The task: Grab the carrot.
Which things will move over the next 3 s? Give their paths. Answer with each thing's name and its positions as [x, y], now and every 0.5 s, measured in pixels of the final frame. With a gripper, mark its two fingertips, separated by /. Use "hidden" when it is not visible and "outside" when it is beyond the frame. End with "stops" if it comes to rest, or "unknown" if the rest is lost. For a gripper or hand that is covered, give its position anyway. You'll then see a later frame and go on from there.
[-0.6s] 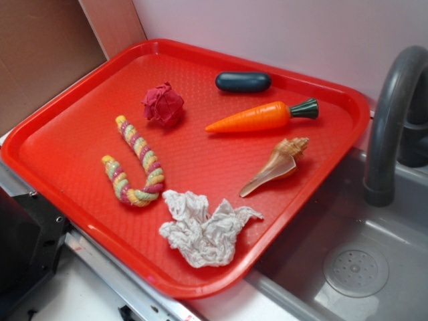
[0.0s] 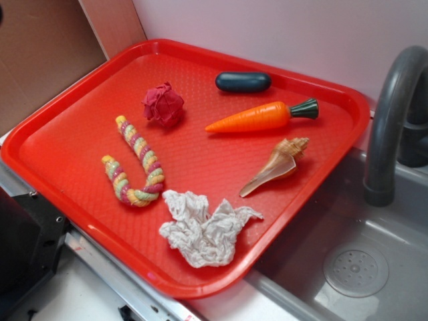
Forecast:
orange toy carrot: [265, 117] [265, 117] [265, 117] [265, 117] [265, 117] [254, 105] [211, 67]
robot's right gripper: outside/[2, 16] [94, 12]/[106, 45] [187, 58]/[201, 95] [226, 81]/[242, 116] [251, 103]/[265, 136] [262, 118]/[271, 139] [211, 62]/[224, 82]

